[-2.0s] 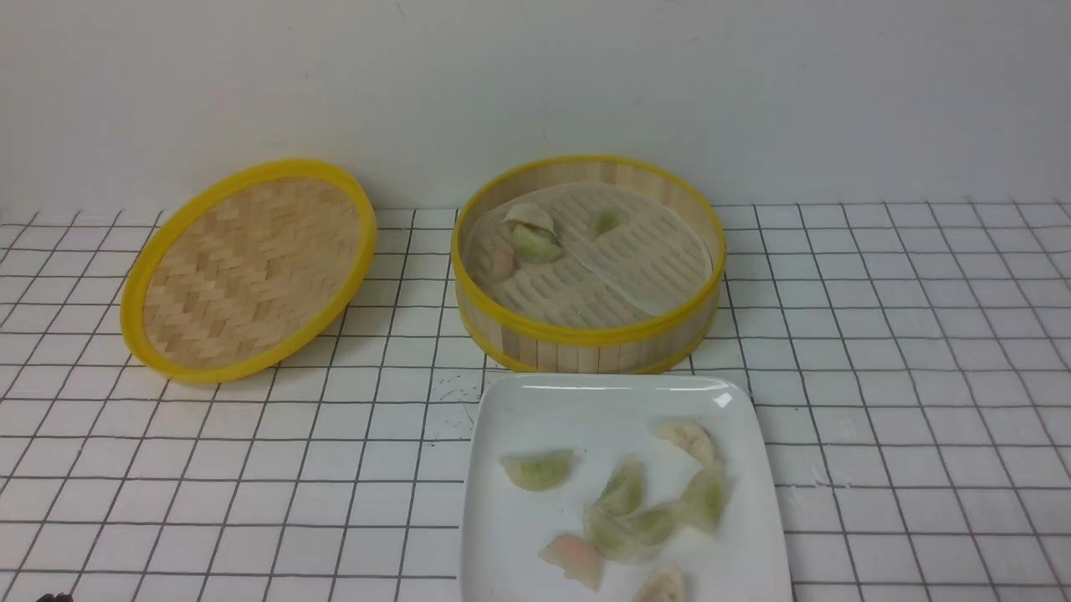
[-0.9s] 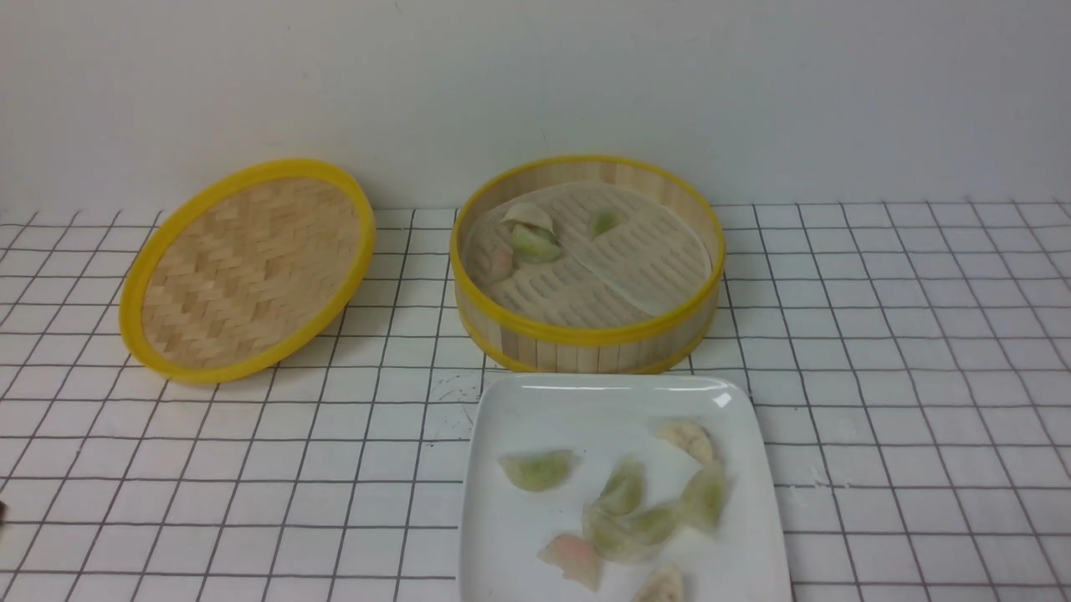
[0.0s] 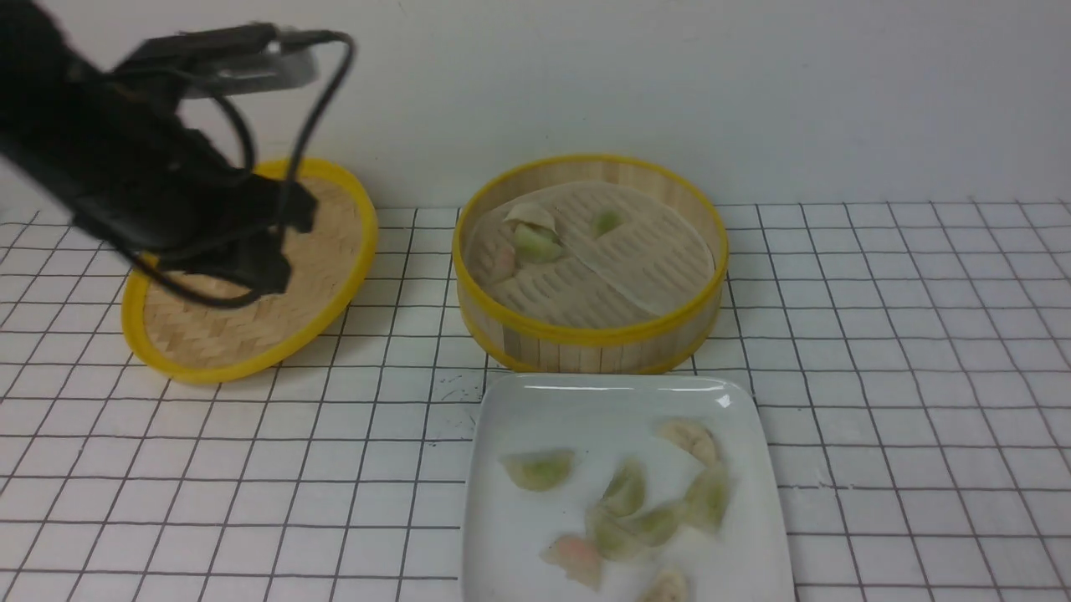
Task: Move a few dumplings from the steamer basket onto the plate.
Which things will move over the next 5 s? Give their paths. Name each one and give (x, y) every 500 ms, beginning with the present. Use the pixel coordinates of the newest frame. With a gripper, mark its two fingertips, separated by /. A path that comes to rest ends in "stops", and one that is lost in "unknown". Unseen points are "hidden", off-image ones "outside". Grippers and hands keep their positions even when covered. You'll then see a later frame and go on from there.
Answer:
pink dumpling: (499, 261) (499, 261) (510, 245) (537, 205) (564, 166) (592, 291) (619, 416) stops
robot's left gripper: (284, 280)/(284, 280) (491, 191)/(491, 191) (499, 259)/(517, 265) (498, 263)/(520, 270) (551, 173)/(570, 177) (566, 402)/(587, 414) (553, 239)/(586, 247) (538, 223)/(560, 230) (491, 237)/(531, 260) (501, 208)/(524, 223) (511, 291)/(541, 304)

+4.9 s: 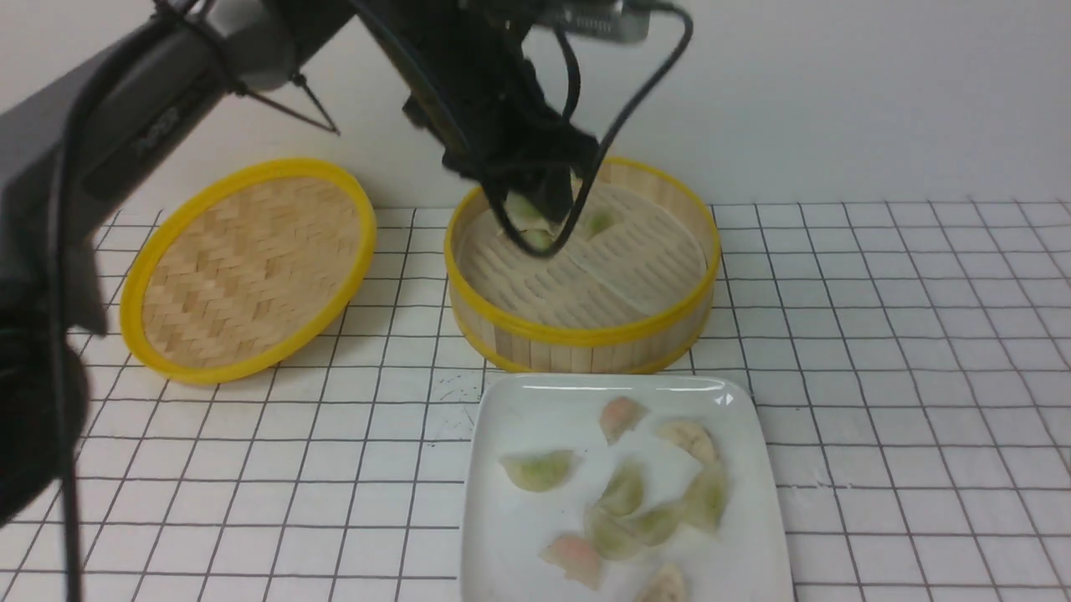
green dumpling: (529, 212) (529, 440) (505, 441) stops
green dumpling: (599, 221) hidden (599, 221) (599, 221) (599, 221) (599, 221) hidden hidden hidden hidden (676, 478)
robot's left gripper: (528, 194)/(559, 205) (530, 373)/(577, 404) (519, 156)/(523, 157) (525, 215)/(545, 223) (461, 119)/(461, 119) (283, 276)/(283, 276) (93, 301)/(93, 301) (60, 294)/(60, 294) (60, 297)/(60, 297) (35, 289)/(35, 289) (132, 397)/(132, 397)
robot's right gripper: outside outside outside (1063, 452)/(1063, 452) (902, 152)/(903, 152) (675, 112)/(683, 109) (594, 216)/(628, 195) (576, 237)/(612, 212) (591, 223)/(616, 205) (662, 95)/(702, 83) (679, 446)/(718, 427)

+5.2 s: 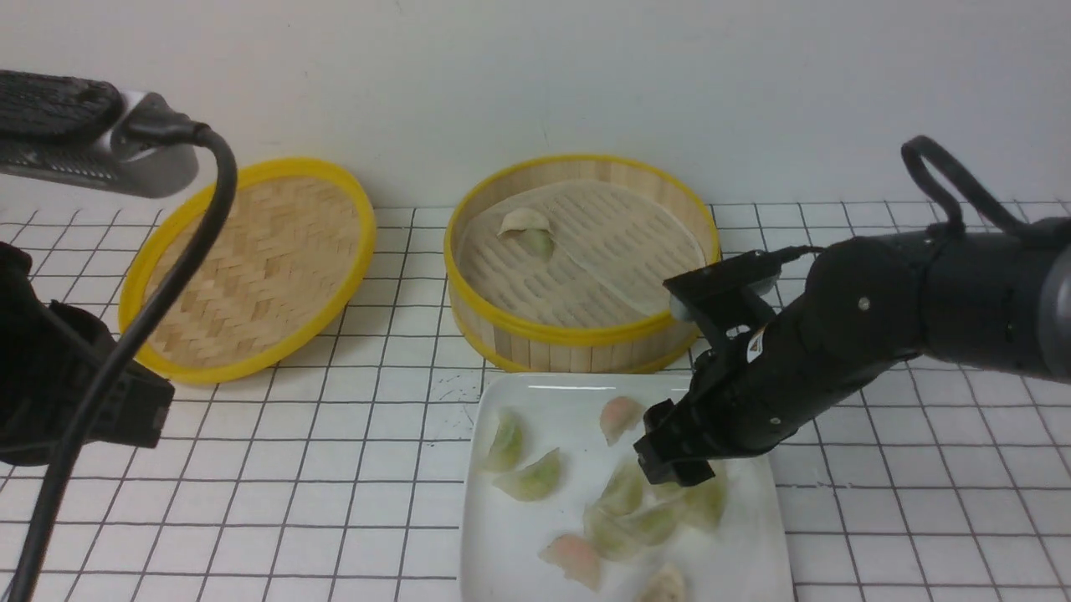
robot's left gripper: (150, 404)/(150, 404) (170, 362)/(170, 362) (219, 320)/(219, 320) outside outside outside outside stops
robot's right gripper: (658, 464)/(708, 440) (744, 343)/(754, 340) outside outside outside outside outside outside outside outside outside

